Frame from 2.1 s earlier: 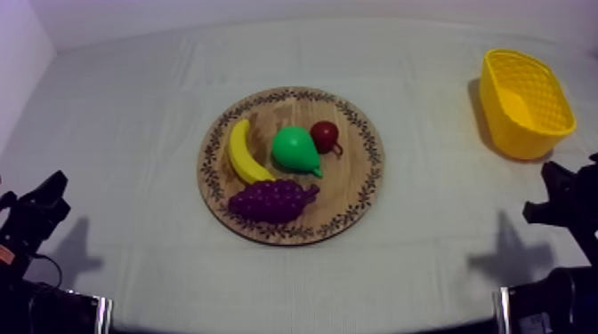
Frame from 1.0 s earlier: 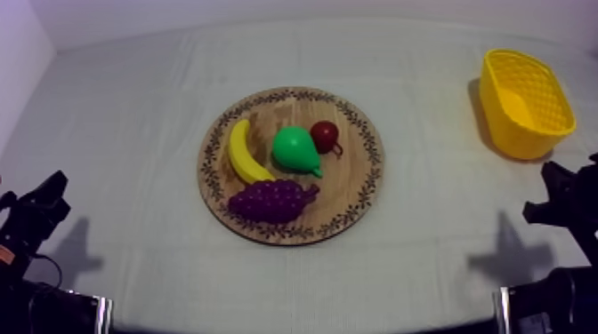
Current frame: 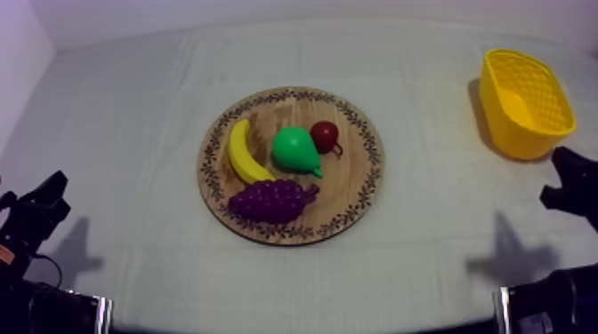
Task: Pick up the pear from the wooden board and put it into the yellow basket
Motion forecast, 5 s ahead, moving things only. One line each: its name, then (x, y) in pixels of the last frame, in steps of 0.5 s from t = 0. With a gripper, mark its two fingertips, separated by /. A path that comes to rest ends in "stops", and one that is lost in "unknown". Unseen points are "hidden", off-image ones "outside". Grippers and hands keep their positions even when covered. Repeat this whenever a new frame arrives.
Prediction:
green toy pear: (296, 151) (296, 151) (296, 151) (296, 151) (296, 151) (296, 151) (296, 151) (298, 152) (298, 153) (300, 147) (322, 83)
dark red toy fruit: (324, 137) (324, 137) (324, 137) (324, 137) (324, 137) (324, 137) (324, 137) hidden (292, 118) (261, 125) (261, 127)
robot's right gripper: (557, 148)/(557, 148) (565, 63)/(565, 63) (494, 7)/(502, 5) (390, 68)/(435, 40) (341, 112)/(387, 77) (295, 142)/(338, 104) (274, 160)/(316, 123) (275, 164)/(316, 131) (274, 164)/(309, 134) (280, 154)/(308, 130) (347, 14)/(384, 2)

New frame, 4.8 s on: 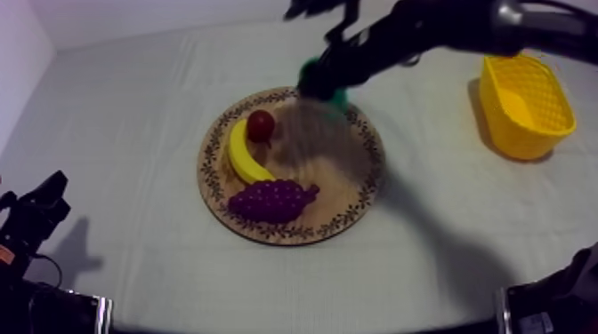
green toy pear: (322, 83) hidden (558, 38) (544, 70) (532, 93) (526, 98) (520, 95) (514, 92) (511, 89) (512, 93) (514, 97)
robot's right gripper: (303, 88)/(336, 69) outside (532, 27)/(565, 38) (515, 65)/(548, 76) (502, 88)/(534, 98) (495, 96)/(527, 105) (493, 97)/(527, 107) (496, 94)/(532, 104) (517, 87)/(524, 89) (529, 84)/(530, 84) (538, 128)/(539, 128)

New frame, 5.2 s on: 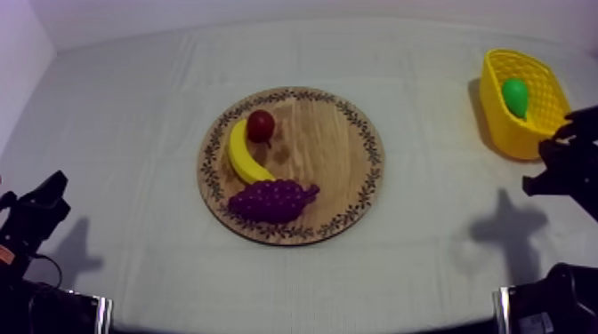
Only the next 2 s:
robot's right gripper: (541, 149)/(542, 149) (544, 159)/(545, 159) (543, 165)/(544, 165) stops

